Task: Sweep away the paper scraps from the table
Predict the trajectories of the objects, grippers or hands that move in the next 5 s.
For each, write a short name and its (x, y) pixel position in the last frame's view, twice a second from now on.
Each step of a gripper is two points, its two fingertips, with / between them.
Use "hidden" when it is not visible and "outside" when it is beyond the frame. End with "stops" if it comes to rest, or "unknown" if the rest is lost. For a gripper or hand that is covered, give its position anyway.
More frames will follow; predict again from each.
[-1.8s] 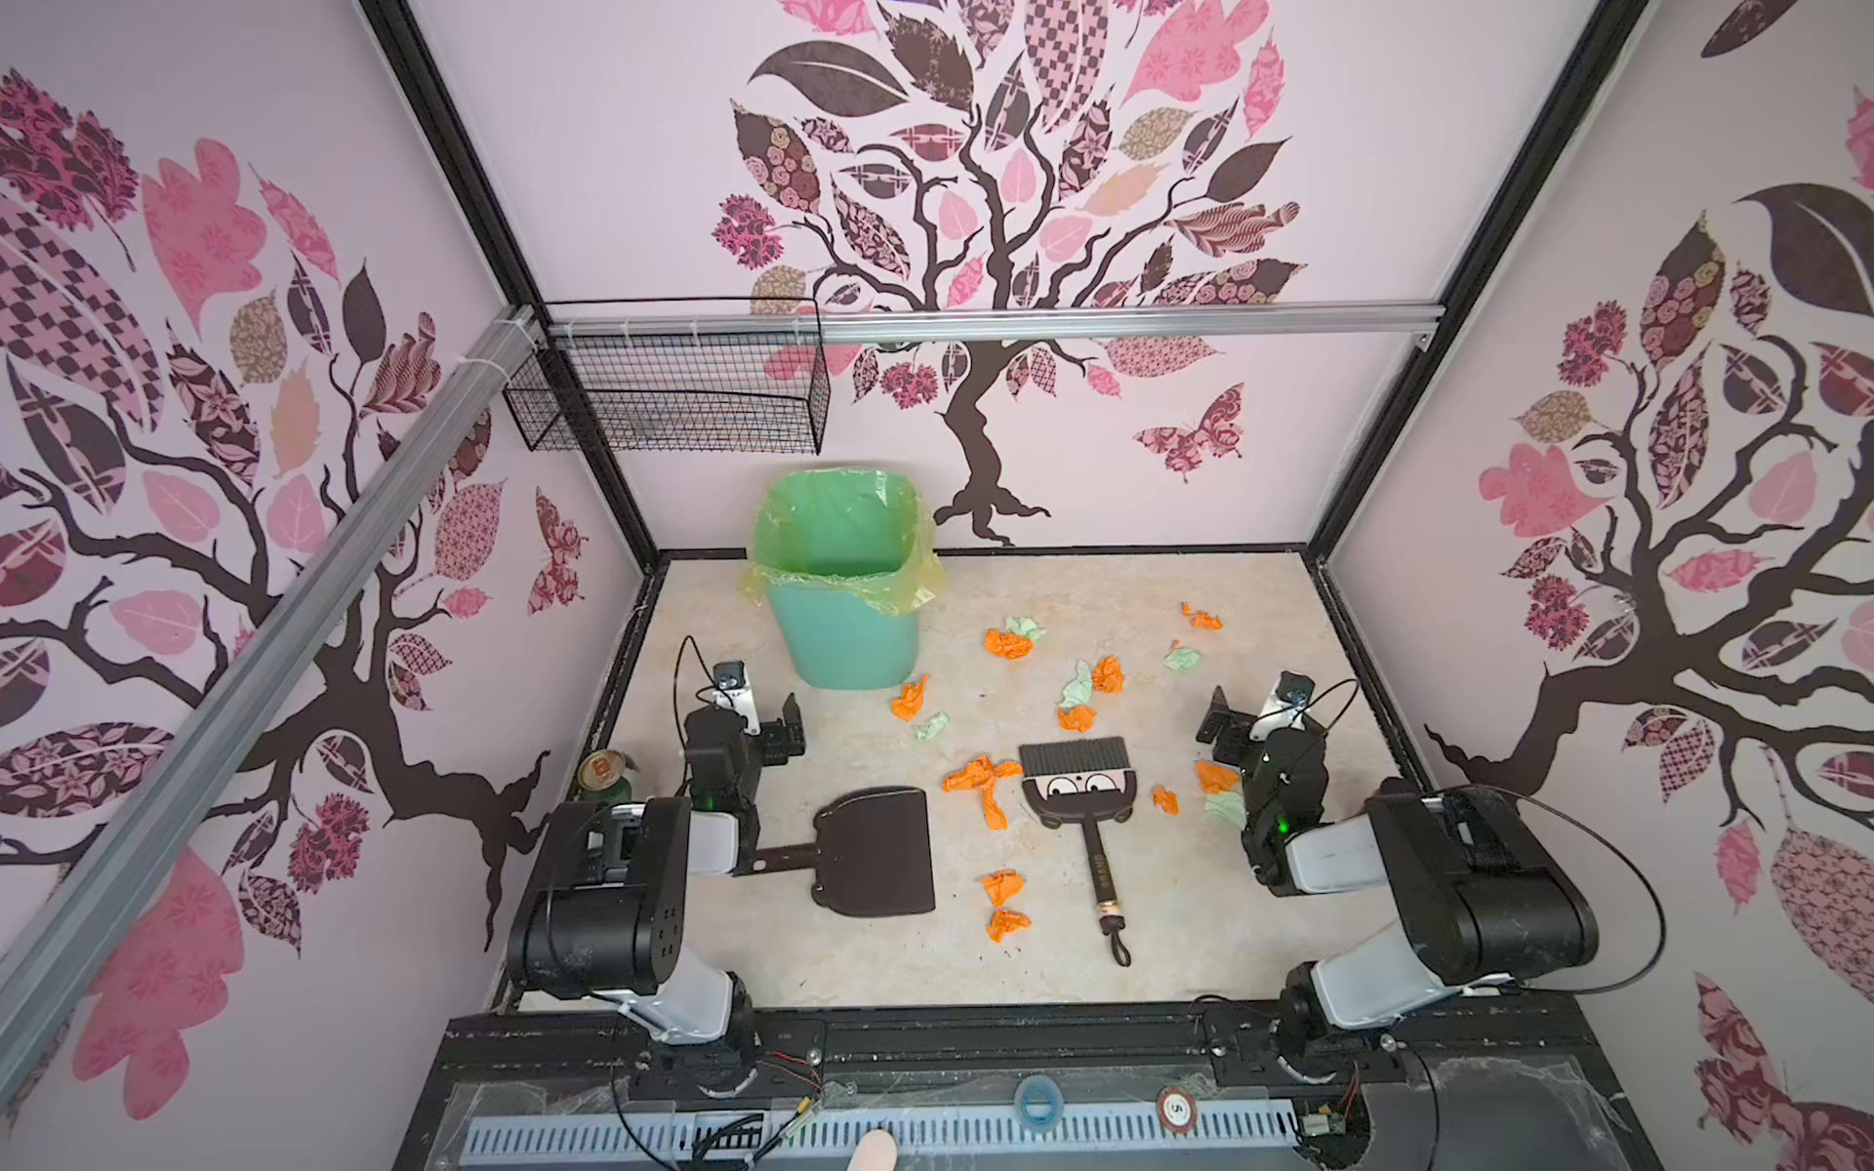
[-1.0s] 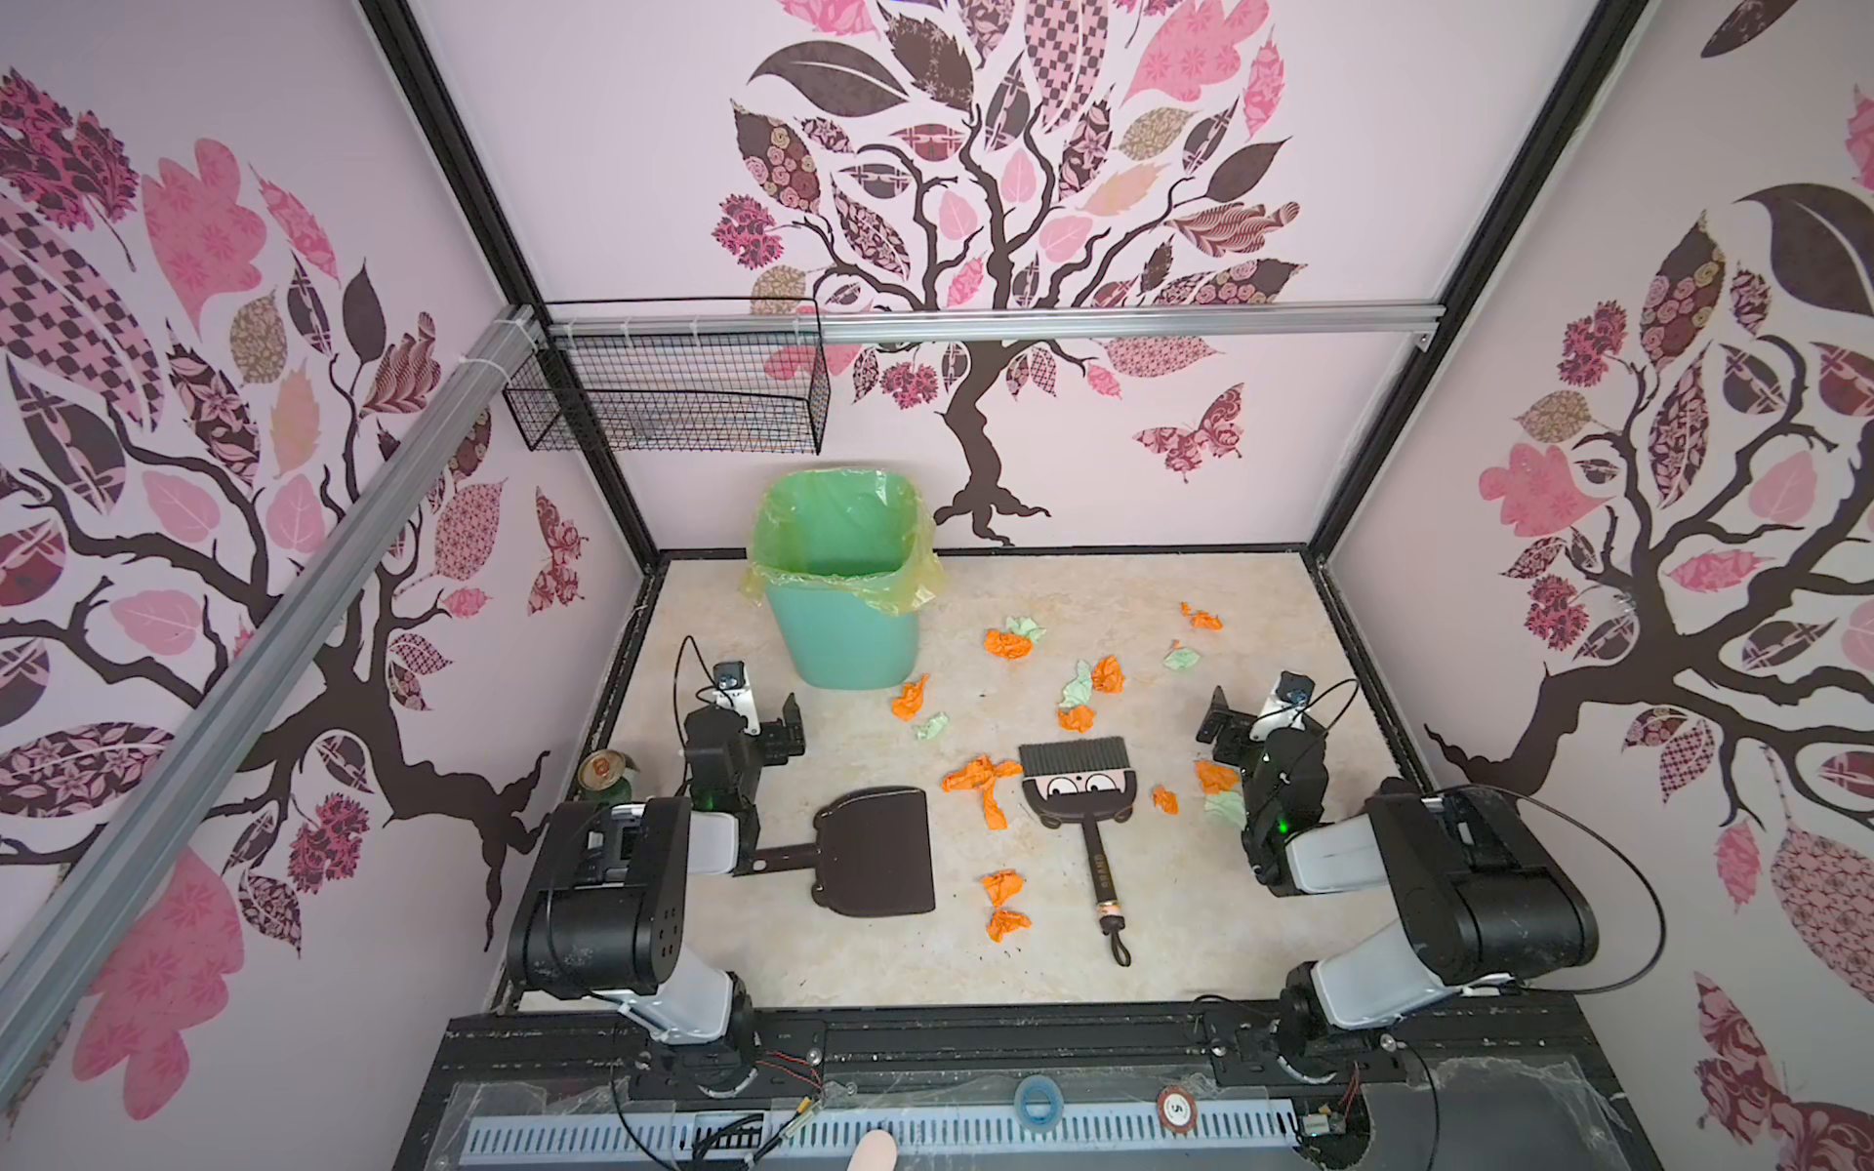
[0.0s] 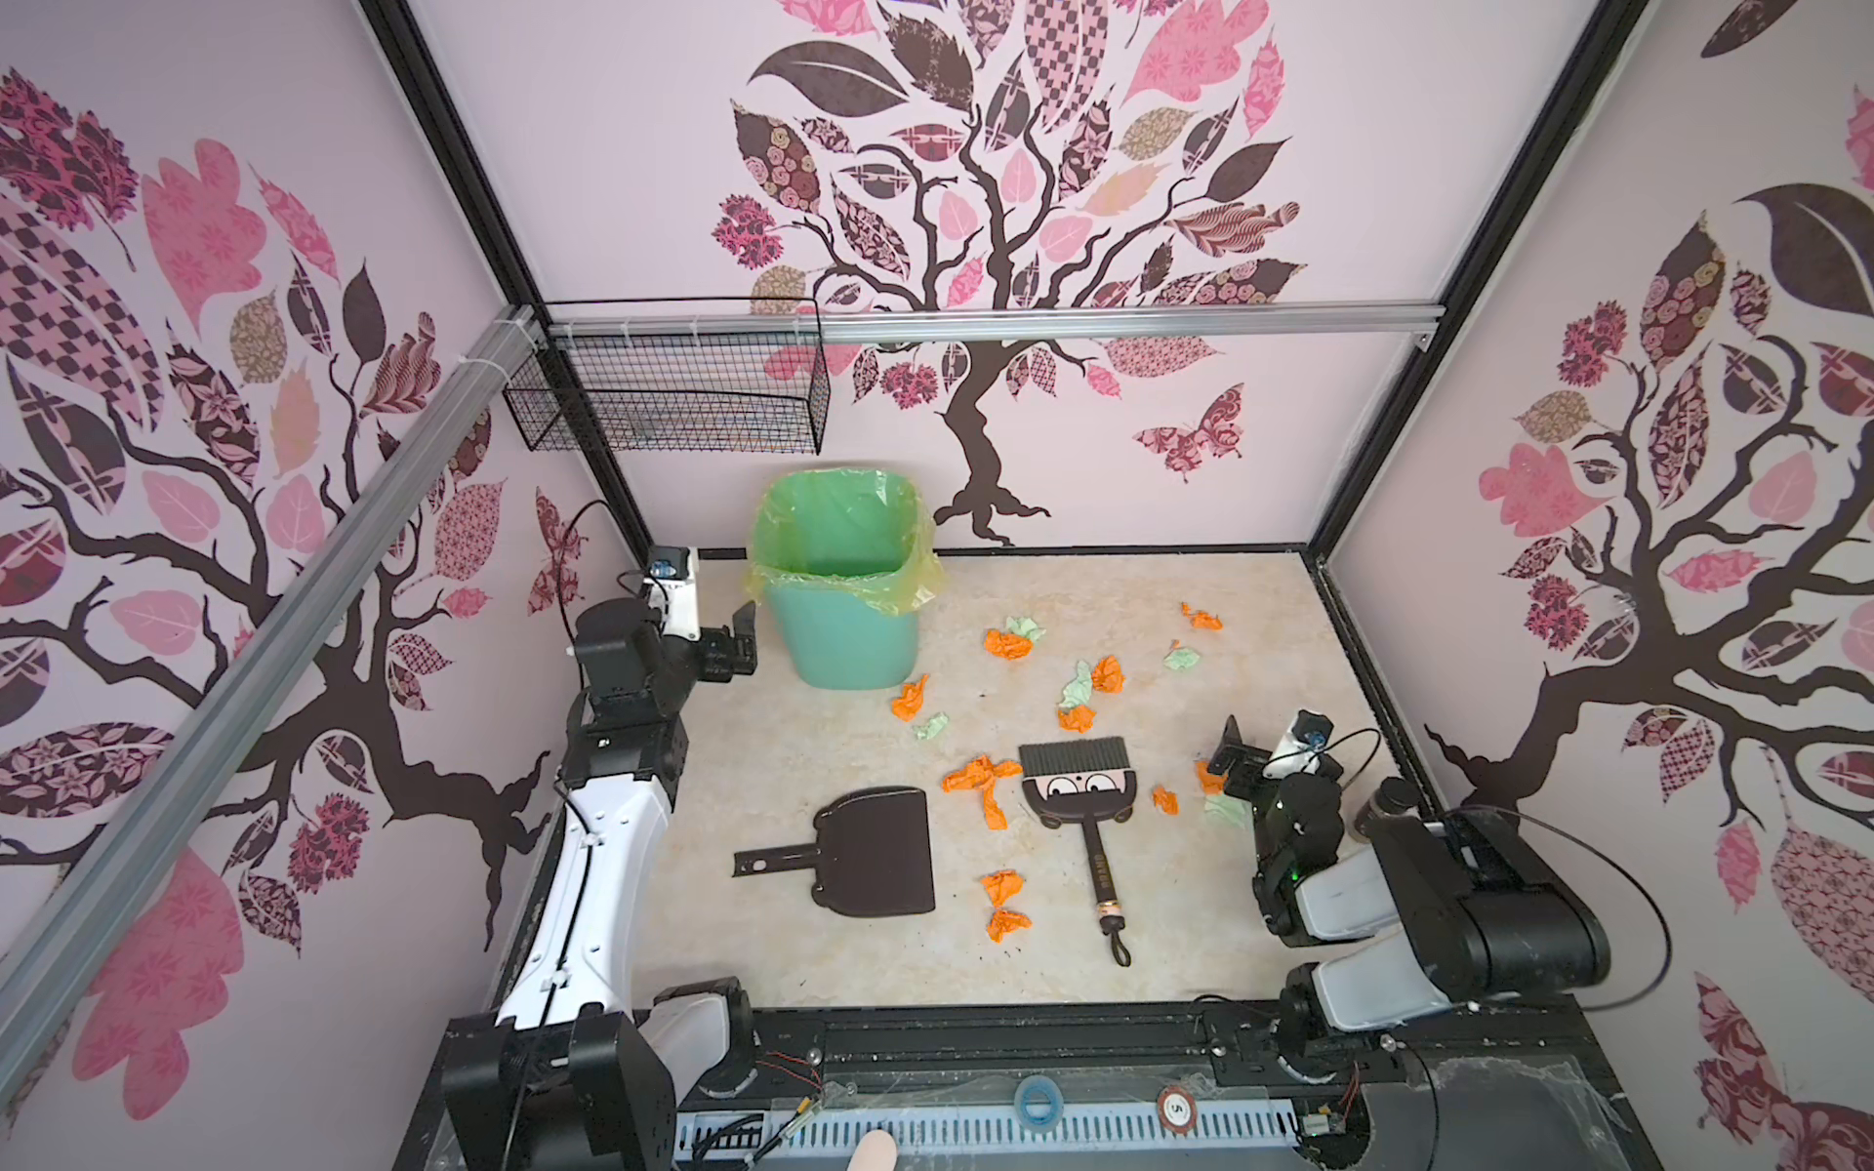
dark brown hand brush: (1086, 817) (1086, 817) (1086, 817) (1086, 817) (1088, 820) (1089, 825) (1085, 765) (1083, 735) (1060, 727) (1046, 732) (1041, 740)
robot's left gripper: (669, 601)/(750, 607) (719, 666)/(786, 674) (733, 678)/(797, 686) (736, 684)/(799, 694) (740, 690)/(801, 699) (741, 691)/(802, 699) (809, 671)/(861, 704) (892, 641)/(926, 714) (988, 691)/(981, 763) (1010, 713)/(998, 762) (1022, 712)/(1020, 723)
robot's right gripper: (1232, 719)/(1303, 738) (1278, 644)/(1336, 676) (1077, 814)/(1152, 805) (1092, 865)/(1144, 861) (1090, 881)/(1123, 877) (1096, 883)/(1112, 881) (1104, 824)/(1122, 820) (1116, 802)/(1134, 798) (1086, 783)/(1104, 778) (1070, 790)/(1086, 785) (1073, 798)/(1089, 794)

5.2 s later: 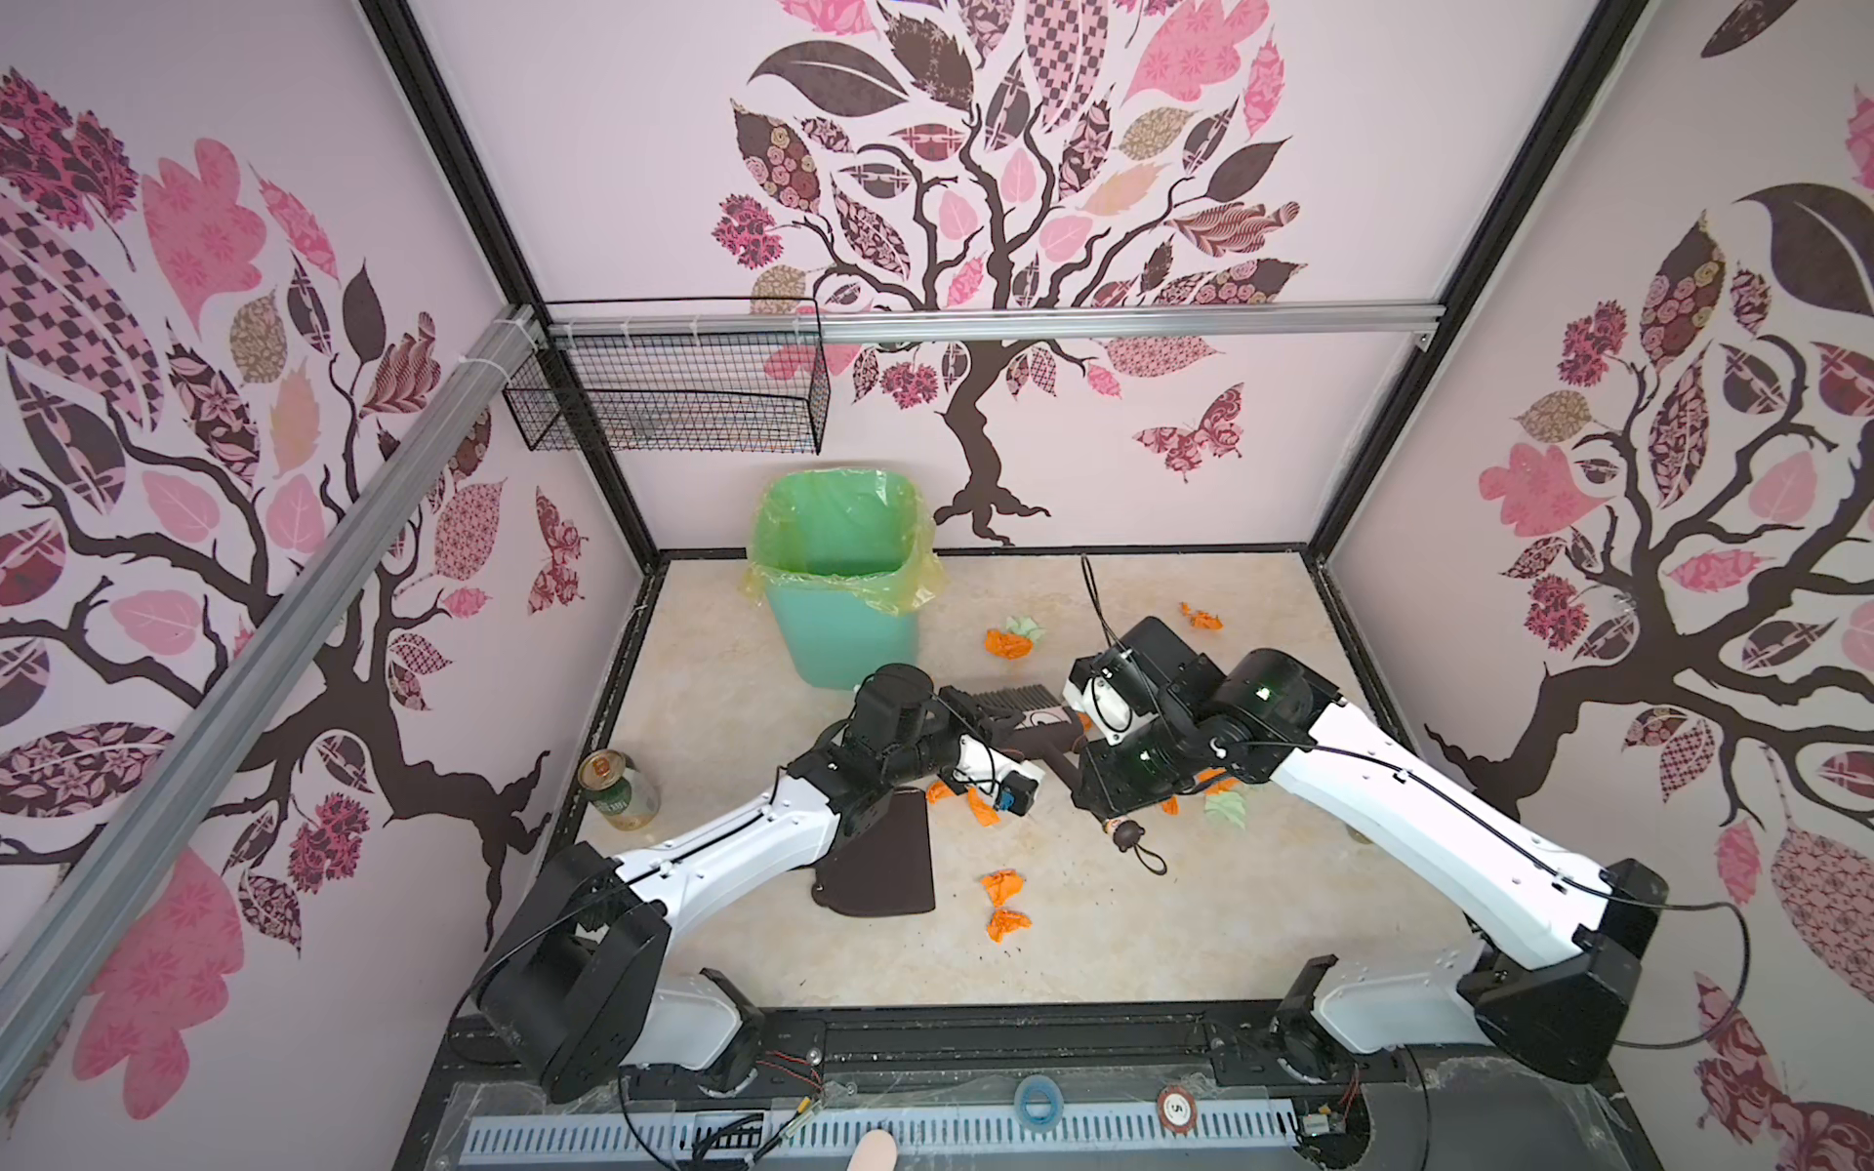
dark brown hand brush: (1040, 744) (1022, 732) (988, 761) (969, 783) (976, 785) (984, 790) (987, 793) (990, 799) (995, 802) (1010, 787) (1059, 747)
robot's left gripper: (1022, 716)/(1020, 727) (995, 708)/(994, 721) (973, 741)/(969, 755) (960, 773)/(955, 787) (962, 776)/(957, 789) (962, 781)/(957, 794) (961, 782)/(955, 795) (954, 790)/(949, 803) (965, 785)/(958, 804) (945, 661)/(940, 740) (777, 689)/(800, 772)
robot's right gripper: (1072, 802)/(1092, 796) (1088, 731)/(1138, 720) (1113, 756)/(1160, 707) (1084, 773)/(1117, 714) (1050, 844)/(1070, 791) (1049, 831)/(1062, 795) (1045, 834)/(1059, 789) (1053, 824)/(1060, 804) (1062, 817)/(1069, 799) (1075, 808)/(1084, 792) (1149, 717)/(1166, 708)

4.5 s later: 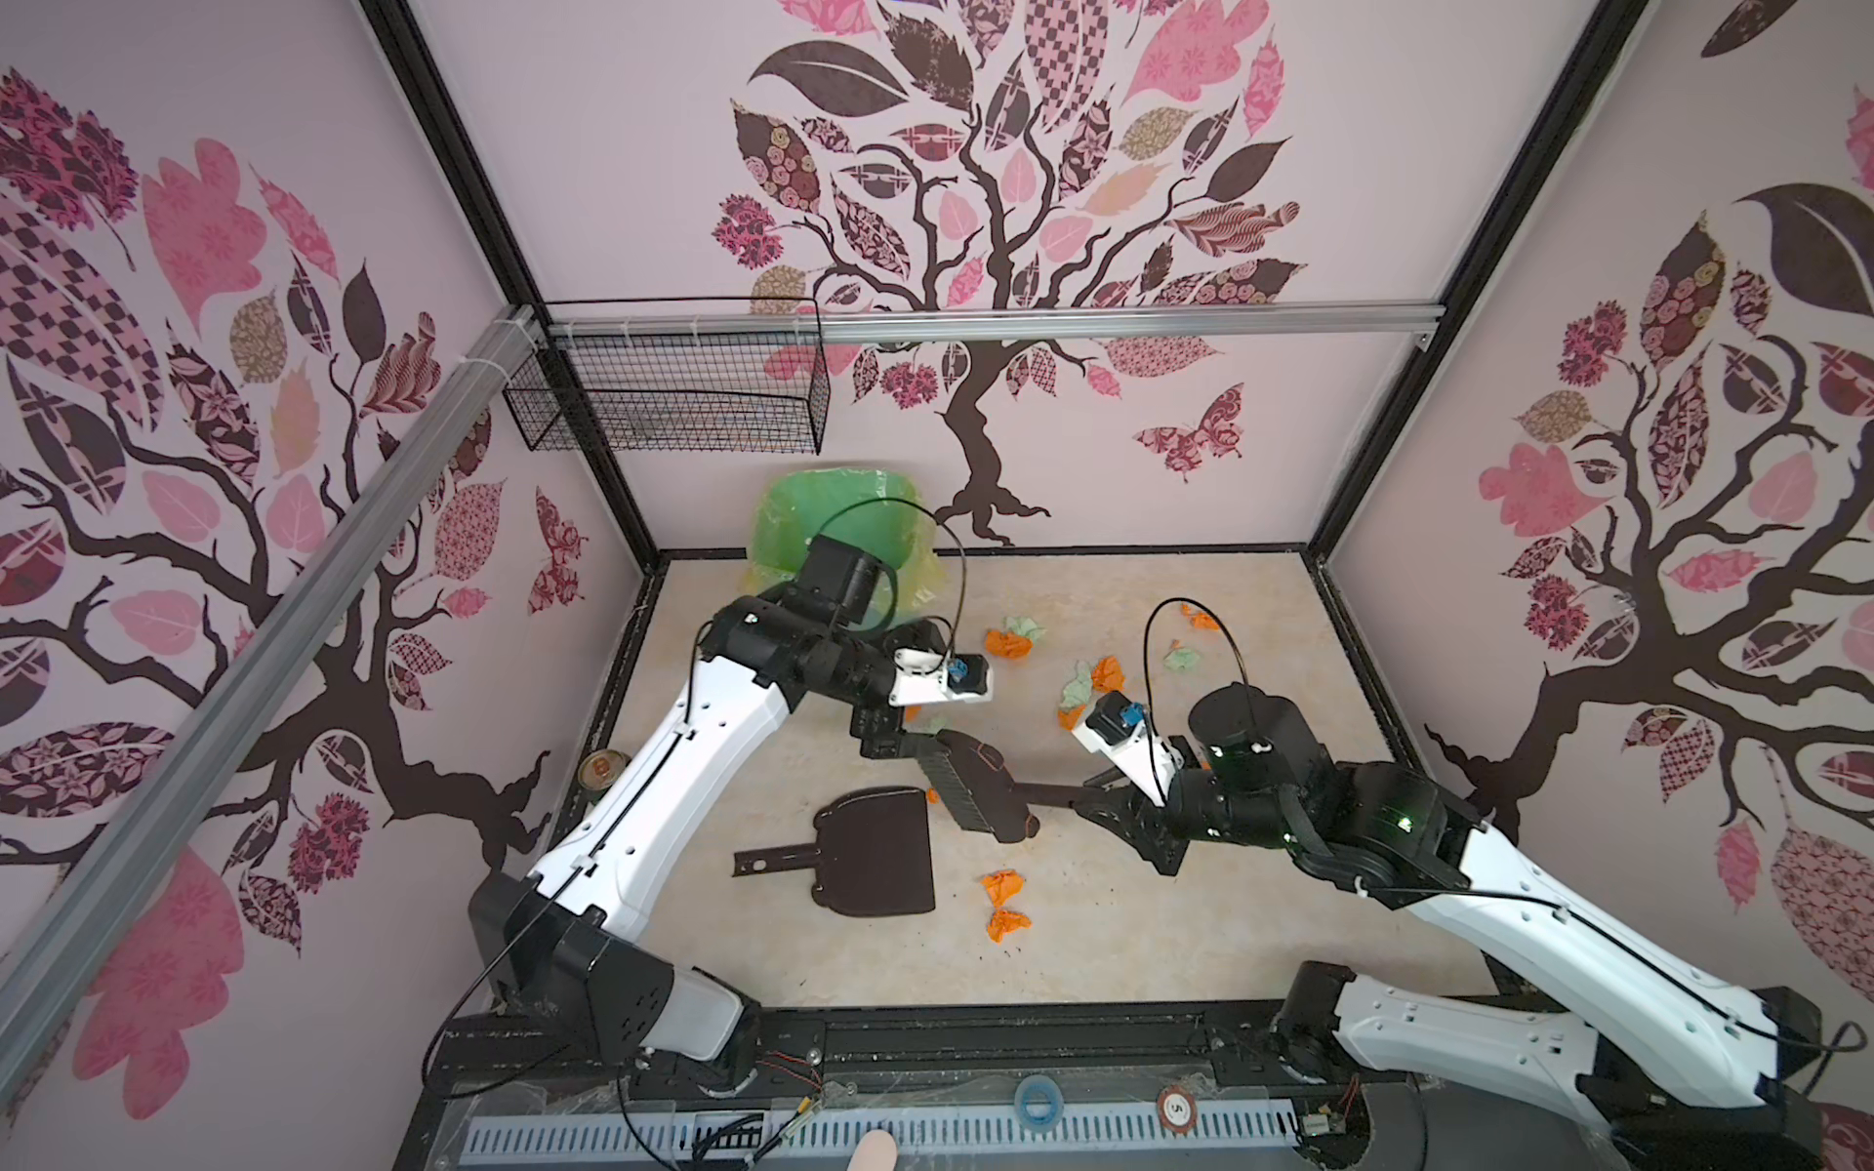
dark brown hand brush: (1010, 787) (1059, 747) (1108, 707) (1131, 700) (1133, 703) (1130, 706) (1127, 708) stops
robot's left gripper: (945, 661)/(940, 741) (777, 689)/(800, 772) (760, 854)/(758, 932) (767, 854)/(765, 875) (773, 856)/(772, 872) (775, 863)/(775, 878) (776, 862)/(776, 882) (773, 849)/(774, 871) (768, 809)/(766, 835) (778, 804)/(775, 828) (785, 811)/(781, 829)
robot's right gripper: (1075, 808)/(1084, 792) (1149, 717)/(1166, 708) (1153, 694)/(1171, 688) (1152, 717)/(1168, 711) (1153, 718)/(1169, 711) (1152, 718)/(1168, 712) stops

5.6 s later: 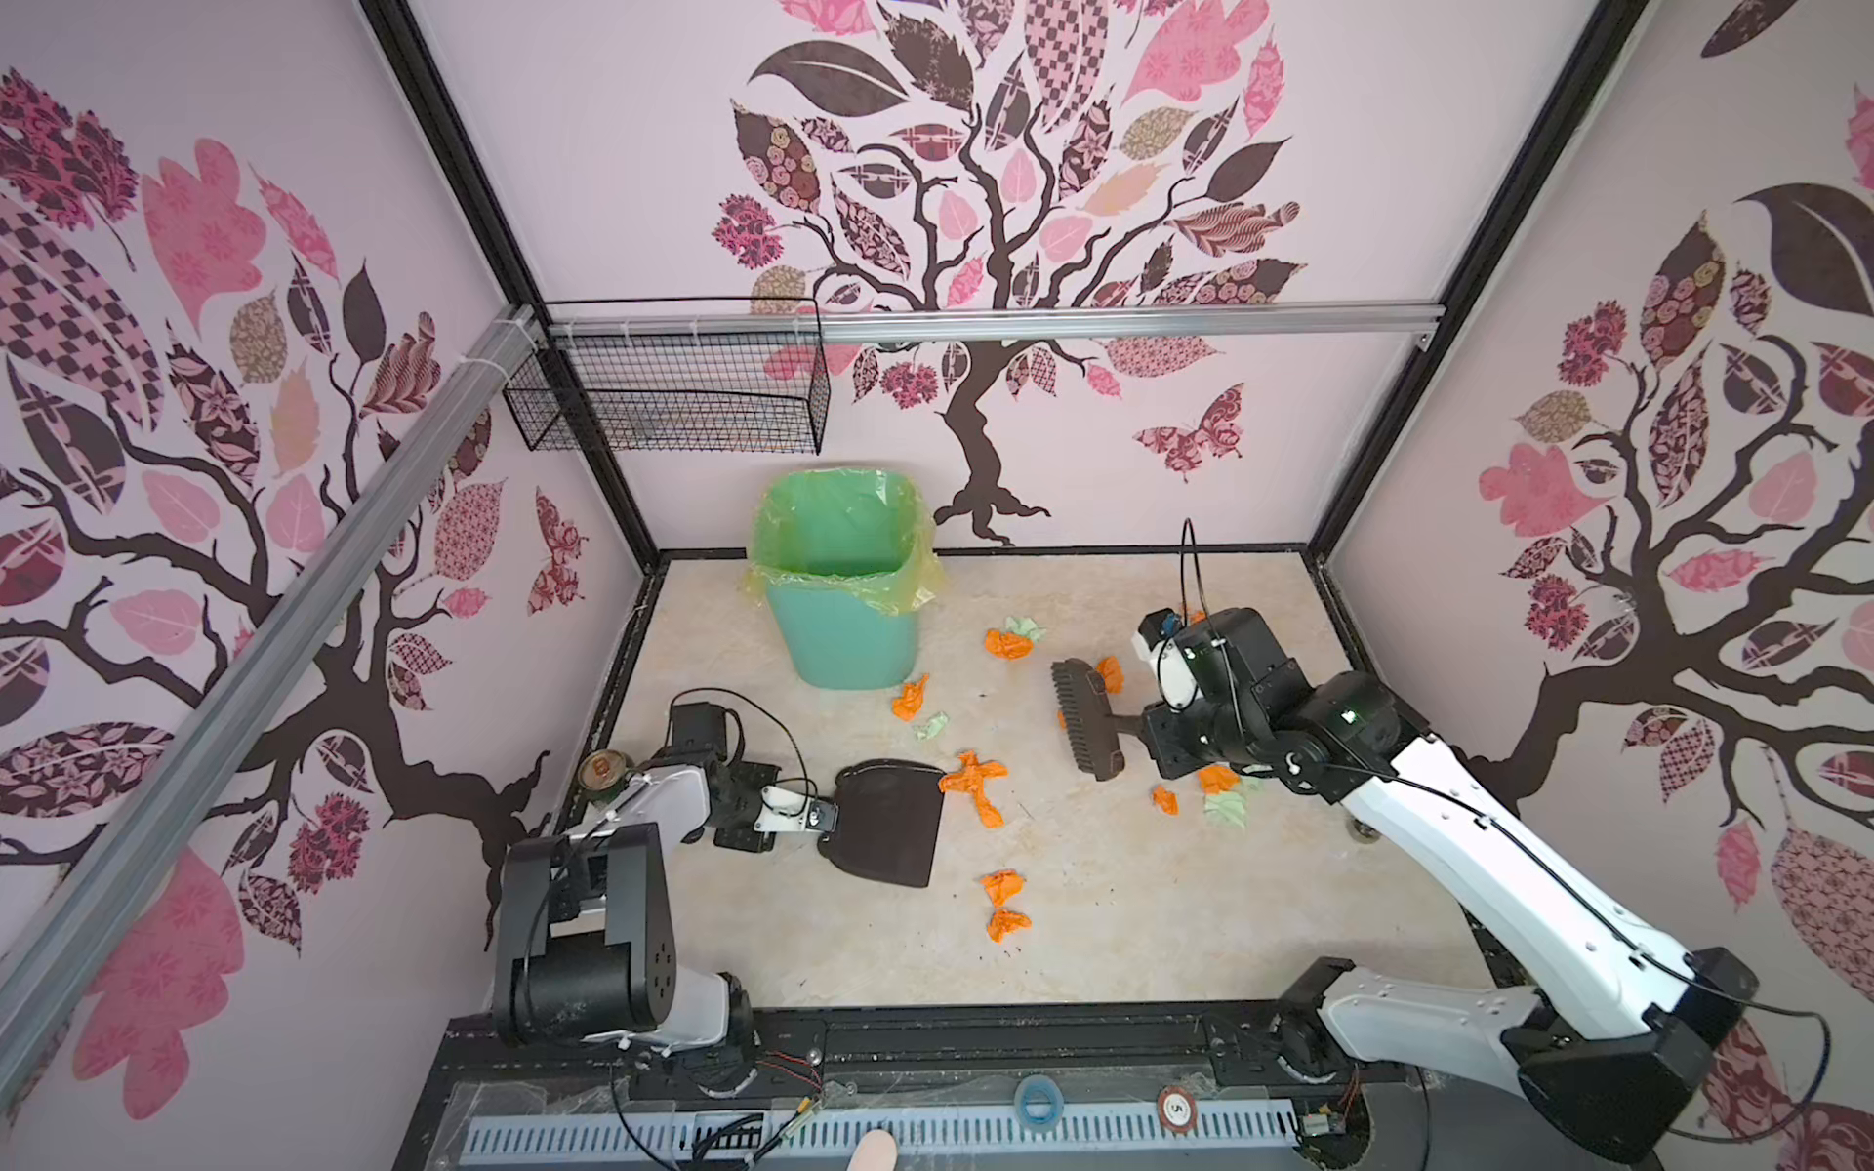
dark brown hand brush: (1113, 720) (1125, 659) (1102, 592) (1078, 591) (1060, 635) (1022, 700) (1019, 706) (980, 707) (972, 735) (984, 752) (973, 732)
dark brown dustpan: (870, 820) (860, 805) (836, 785) stops
large orange paper scrap: (972, 785) (972, 785) (972, 785) (972, 785) (972, 785) (972, 785) (972, 785) (972, 786) (975, 804) (978, 826) (978, 820)
orange paper scrap: (908, 697) (908, 697) (908, 697) (908, 697) (908, 697) (908, 697) (908, 697) (908, 697) hidden (931, 762) (935, 785)
orange paper scrap: (1007, 644) (1007, 644) (1007, 644) (1007, 647) (1007, 653) (981, 744) (984, 747) (975, 752) hidden hidden hidden
robot's left gripper: (788, 813)/(788, 815) (774, 830)/(774, 831) (739, 821)/(740, 823) stops
robot's right gripper: (1139, 730)/(1154, 724) (1142, 689)/(1158, 682) (1119, 542)/(1133, 532) (1069, 569)/(1075, 556) (1043, 635)/(1045, 621) (1020, 709)/(1018, 693) (1024, 694)/(1021, 678) (970, 695)/(966, 680) (962, 732)/(957, 717) (1014, 786)/(1007, 770) (980, 706)/(976, 689)

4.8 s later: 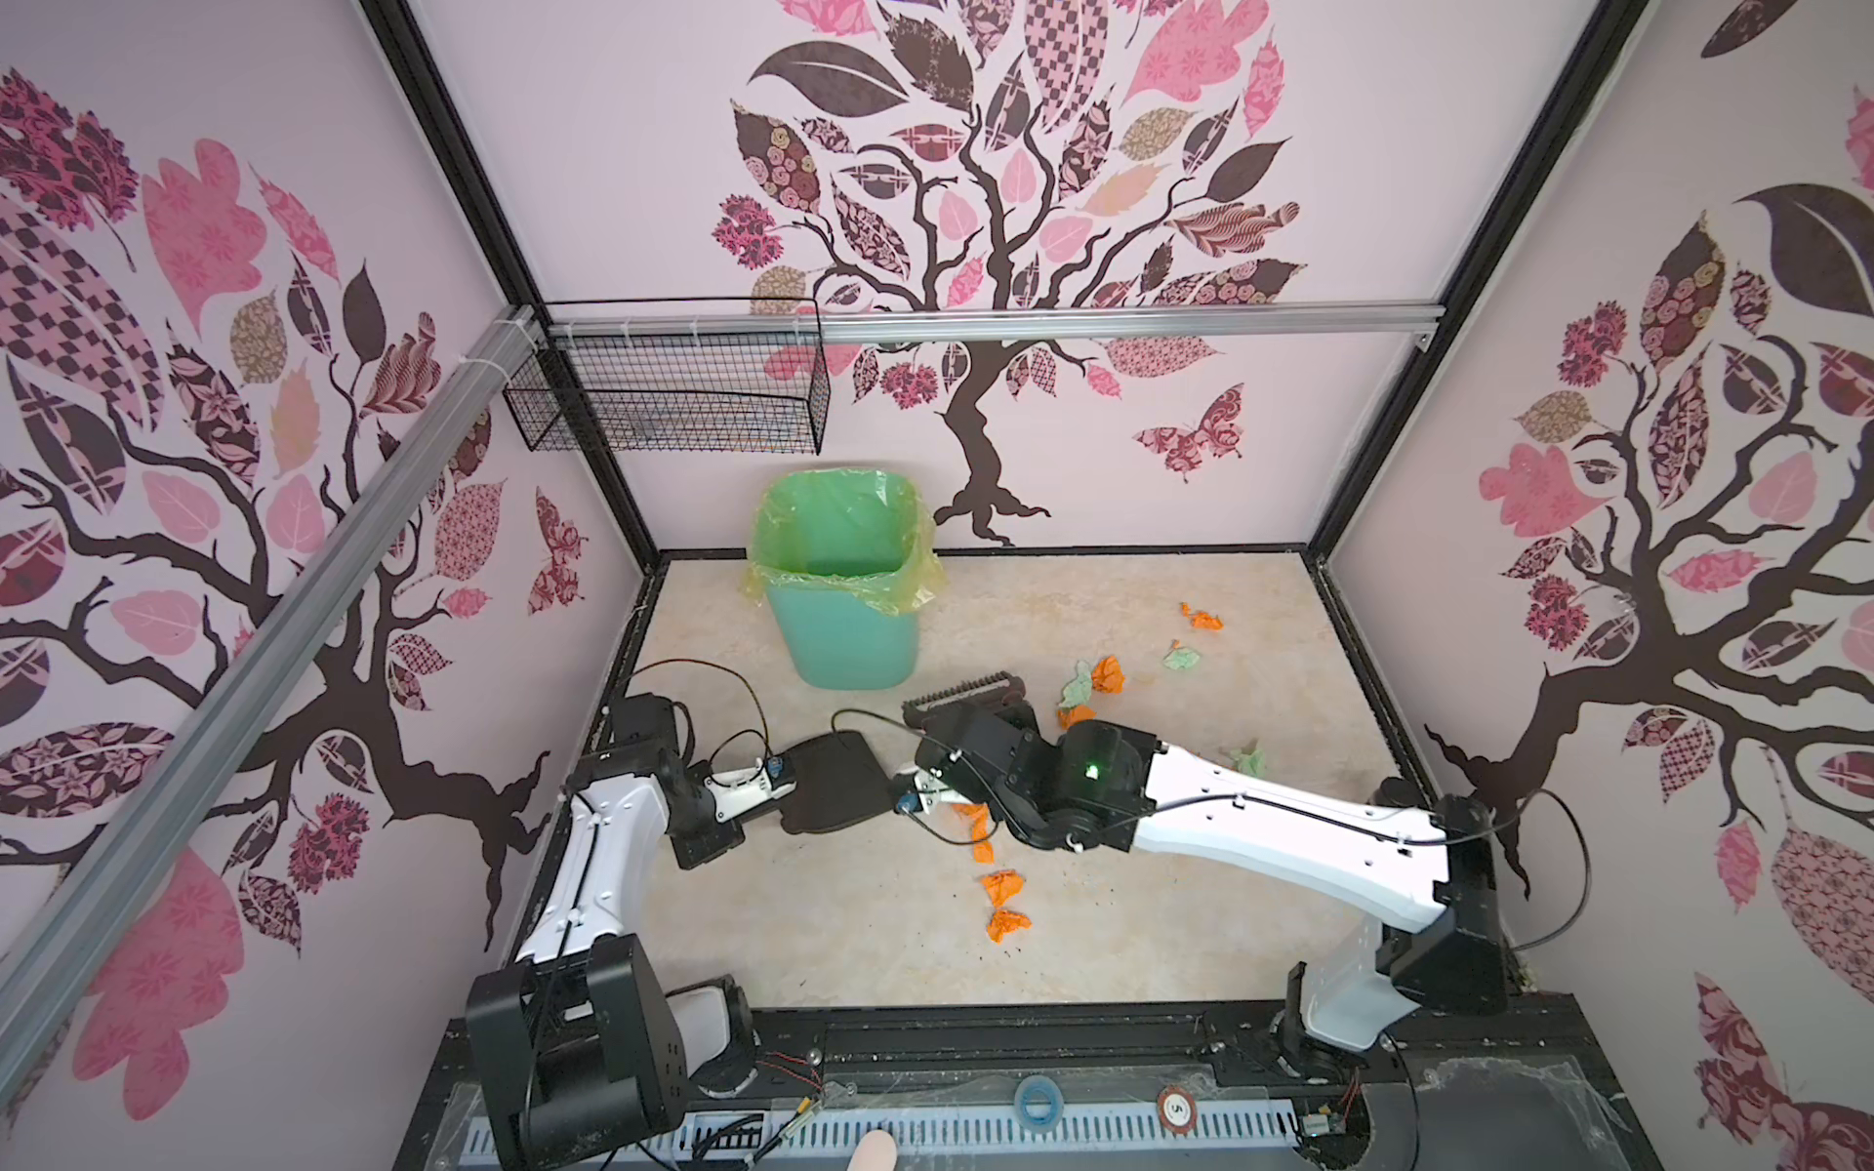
dark brown hand brush: (972, 729) (975, 738) (993, 787) (1043, 679) (1084, 762) (1087, 777) (1078, 772) (1063, 763) (1048, 754) (1089, 820) (1075, 875)
dark brown dustpan: (823, 785) (826, 785) (829, 787) (829, 808) (841, 806) (855, 805) (868, 810) (878, 821) (888, 832) (890, 852) (893, 878)
large orange paper scrap: (978, 823) (978, 817) (993, 858) (987, 837) (987, 837) (987, 837) (984, 841) (977, 851) (971, 862) (969, 875) (975, 893)
orange paper scrap: (934, 782) (937, 790) hidden (943, 802) (943, 802) (943, 802) (935, 807) (916, 819) (897, 832) (890, 849) (890, 872)
orange paper scrap: hidden (995, 793) hidden (1010, 790) (1010, 790) (1010, 790) (1000, 797) (974, 812) (948, 828) (946, 846) (949, 869)
green paper scrap: hidden hidden hidden (1037, 770) (1037, 770) (1033, 770) (1013, 776) (968, 790) (923, 805) (917, 823) (922, 846)
green paper scrap: hidden hidden hidden (966, 790) (966, 790) (966, 790) (955, 803) (928, 836) (901, 869) (896, 893) (896, 919)
robot's left gripper: (733, 824)/(733, 826) (733, 825)/(733, 827) (735, 826)/(736, 827) (734, 827)/(734, 829) (760, 805)/(760, 807) (764, 802)/(763, 803) (781, 802)/(780, 804) (803, 819)/(803, 821) (803, 841)/(803, 843) (802, 852)/(802, 854) (803, 875)/(803, 877)
robot's right gripper: (992, 734)/(988, 717) (973, 735)/(968, 720) (1009, 799)/(1004, 782) (1022, 637)/(1034, 620) (1085, 772)/(1099, 759) (1083, 757)/(1097, 746) (1054, 765)/(1067, 753) (978, 769)/(992, 758) (1016, 734)/(1031, 726) (1096, 807)/(1114, 800) (1083, 846)/(1100, 841)

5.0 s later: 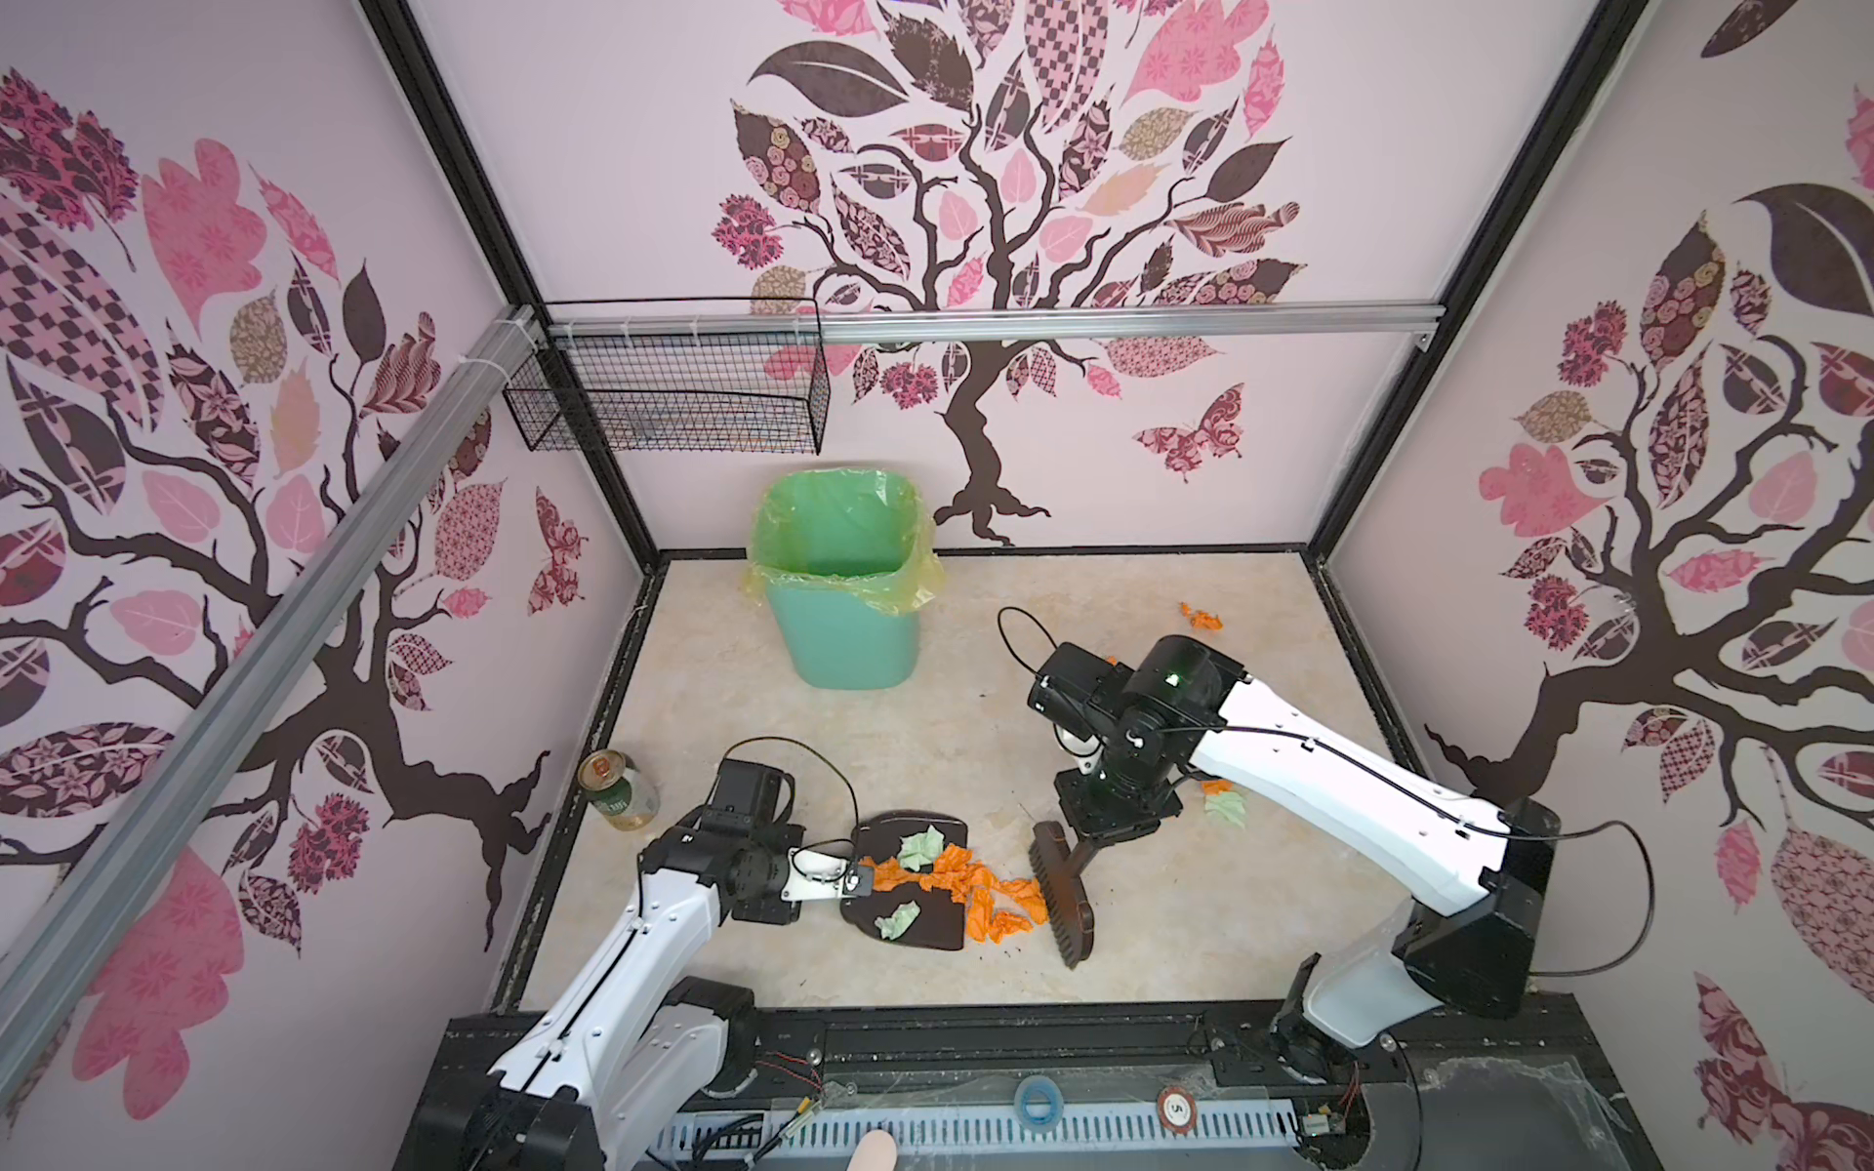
dark brown hand brush: (1075, 875) (1010, 867) (1017, 796) (1042, 777) (1070, 780) (1092, 784) (1091, 794) (1090, 804) (1081, 813) stops
dark brown dustpan: (893, 878) (899, 878) (904, 861) (902, 819) (899, 771) (892, 716) (872, 639) (851, 561) (830, 523) (811, 508) (810, 509)
large orange paper scrap: (975, 893) (937, 899) (927, 867) (926, 822) (922, 774) (915, 719) (894, 642) (872, 564) (854, 526) (844, 521) hidden
orange paper scrap: (890, 872) (876, 858) (880, 841) (876, 800) (869, 754) (860, 703) (842, 633) (824, 564) (809, 529) (804, 520) hidden
orange paper scrap: (949, 869) (911, 861) (916, 844) (915, 802) (909, 753) (900, 699) (878, 622) (855, 546) (836, 509) (827, 501) hidden
green paper scrap: (922, 846) (902, 828) (904, 816) (899, 775) (891, 725) (880, 670) (856, 596) (832, 522) (816, 484) (809, 473) hidden
green paper scrap: (896, 919) (899, 922) (911, 903) (910, 859) (906, 813) (898, 760) (879, 679) (860, 597) (841, 555) (829, 543) hidden
orange paper scrap: (1022, 896) (955, 887) (955, 846) (952, 798) (946, 748) (936, 693) (914, 618) (893, 542) (873, 509) (864, 509) hidden
orange paper scrap: (998, 925) (975, 934) (992, 888) (998, 872) stops
robot's left gripper: (803, 875)/(803, 877) (805, 878)/(805, 880) (811, 875)/(811, 878) (818, 828)/(818, 830) (807, 775)/(807, 777) (782, 734)/(783, 736) (773, 664)/(773, 666) (752, 581)/(753, 583) (725, 542)/(726, 544) (708, 507)/(709, 509) (713, 491)/(713, 493)
robot's right gripper: (1082, 846)/(1100, 841) (1026, 836)/(1043, 834) (1031, 781)/(1048, 780) (1088, 753)/(1106, 752) (1122, 768)/(1140, 768) (1115, 777)/(1131, 776) (1118, 789)/(1134, 787) (1116, 799)/(1132, 798) (1111, 806)/(1127, 805) stops

